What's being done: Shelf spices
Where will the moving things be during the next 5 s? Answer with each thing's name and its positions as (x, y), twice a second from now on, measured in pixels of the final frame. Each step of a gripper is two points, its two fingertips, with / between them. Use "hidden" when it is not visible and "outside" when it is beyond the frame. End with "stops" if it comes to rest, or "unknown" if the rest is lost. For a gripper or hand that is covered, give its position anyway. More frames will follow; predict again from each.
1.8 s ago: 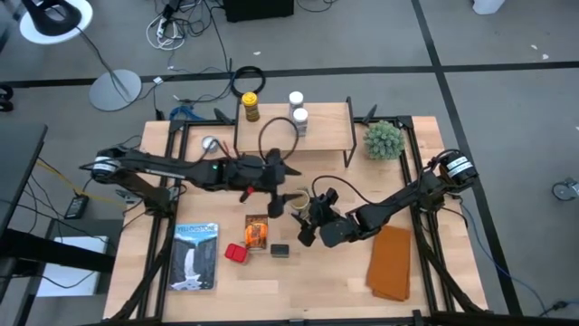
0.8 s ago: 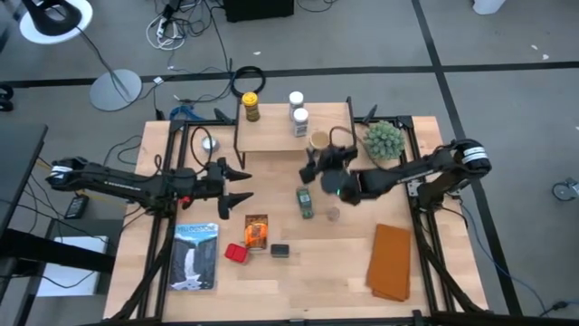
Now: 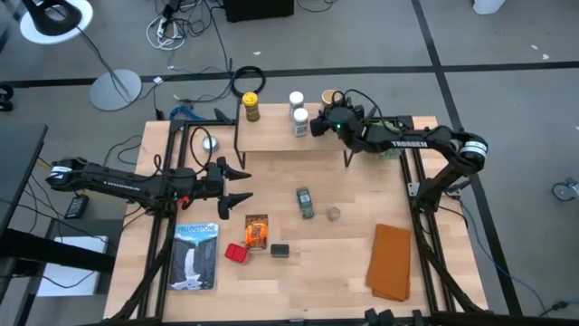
robot's left gripper: (251, 176)/(253, 193) (251, 175)/(253, 192) (251, 175)/(253, 193) (251, 175)/(253, 193) (251, 175)/(253, 193) (251, 175)/(253, 193) (251, 175)/(253, 193) (251, 175)/(253, 193) (253, 180)/(253, 197) (256, 185)/(257, 203) (258, 190)/(256, 207)
robot's right gripper: (319, 111)/(334, 106) (315, 112)/(331, 105) (313, 111)/(330, 104) (311, 111)/(331, 102) (315, 101)/(336, 90) (326, 156)/(342, 138) (343, 203)/(357, 185) (342, 225)/(357, 206) (325, 244)/(337, 225) (313, 238)/(323, 220) (313, 237)/(322, 220)

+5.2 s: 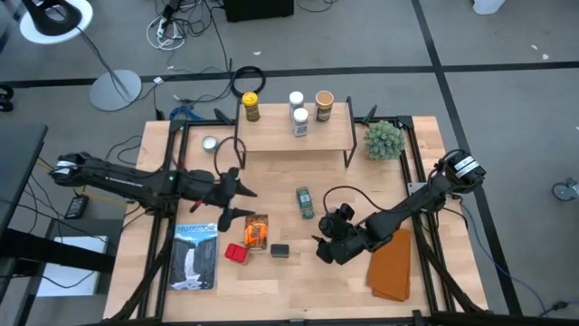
robot's left gripper: (257, 196)/(255, 213) (241, 209)/(240, 224) (234, 210)/(236, 223) (233, 211)/(239, 222) (241, 261)/(245, 271) (254, 298)/(255, 300) (243, 293)/(243, 293) (247, 295)/(248, 295) (246, 287)/(247, 288) (244, 285)/(249, 290) (236, 276)/(250, 287)
robot's right gripper: (313, 236)/(321, 220) (313, 237)/(321, 220) (313, 237)/(321, 221) (314, 239)/(321, 222) (316, 244)/(322, 228) (318, 248)/(322, 231) stops

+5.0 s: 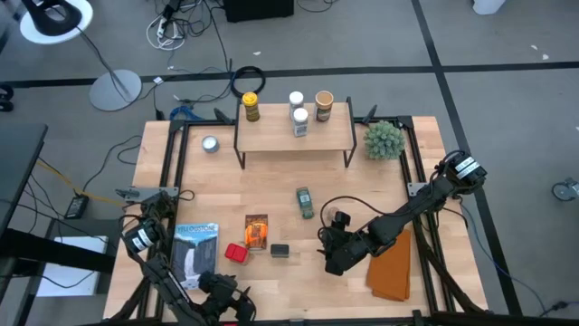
red-lidded spice tin: (237, 254) (237, 254) (237, 254) (237, 254) (237, 254) (238, 251) (238, 248) (242, 250) (247, 255) (248, 258) (247, 262)
robot's left gripper: (236, 276)/(250, 287) (236, 275)/(251, 287) (243, 270)/(260, 286) (252, 270)/(270, 285) (236, 268)/(255, 281) (233, 255)/(252, 268) (228, 245)/(248, 256) (235, 244)/(254, 258) (241, 252)/(257, 265) (241, 256)/(257, 268) (237, 262)/(253, 276)

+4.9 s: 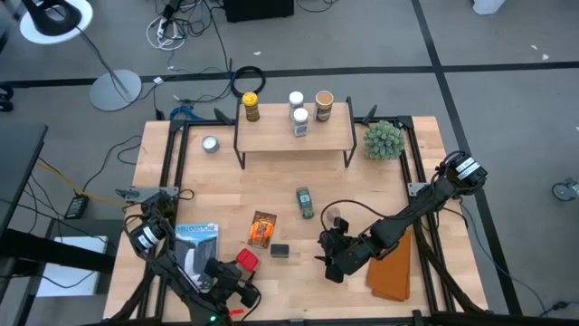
robot's left gripper: (240, 260)/(255, 272) (233, 266)/(248, 280) (229, 264)/(244, 279) (236, 233)/(251, 250) (225, 194)/(240, 211) (227, 182)/(242, 199) (264, 186)/(266, 207) (275, 198)/(273, 221) (234, 184)/(232, 207) (222, 189)/(220, 209) (222, 205)/(214, 224)
robot's right gripper: (316, 258)/(318, 244) (315, 260)/(317, 245) (314, 261)/(317, 247) (307, 258)/(309, 243) (291, 246)/(293, 231) (278, 242)/(280, 227) (279, 243)/(282, 229) (288, 237)/(295, 226) (272, 237)/(279, 226) (253, 251)/(259, 237) (260, 271)/(268, 258)

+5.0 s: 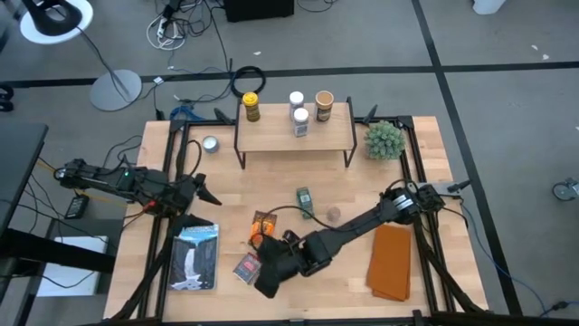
robot's left gripper: (222, 205)/(214, 224) (225, 205)/(218, 222) (227, 225)/(225, 241) (233, 237)/(233, 254) (238, 244)/(238, 254) (239, 246)/(240, 254) (240, 246)/(240, 254) (246, 245)/(245, 253) (250, 247)/(250, 255) (253, 242)/(253, 249) (254, 242)/(254, 247)
robot's right gripper: (260, 271)/(268, 258) (269, 289)/(278, 276) (262, 292)/(272, 282) (261, 279)/(271, 272) (263, 278)/(272, 272) (262, 281)/(262, 281) (267, 281)/(267, 281) (262, 269)/(262, 269) (267, 264)/(267, 264) (268, 258)/(268, 258) (267, 259)/(267, 259)

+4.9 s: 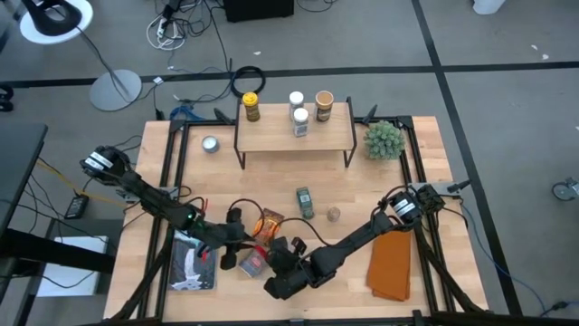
robot's left gripper: (255, 242)/(254, 247) (251, 245)/(251, 251) (250, 248)/(249, 254) (250, 243)/(249, 249) (247, 246)/(247, 252) (239, 233)/(238, 239) (229, 235)/(227, 241) (230, 235)/(228, 241) (230, 246)/(228, 252) (232, 270)/(230, 276) (245, 275)/(245, 276)
robot's right gripper: (269, 259)/(269, 259) (260, 260)/(260, 260) (261, 267)/(261, 267) (261, 265)/(261, 265) (265, 270)/(265, 270) (270, 269)/(270, 269) (259, 255)/(259, 255) (257, 255)/(257, 255) (260, 269)/(260, 269) (276, 273)/(276, 273) (280, 279)/(280, 278)

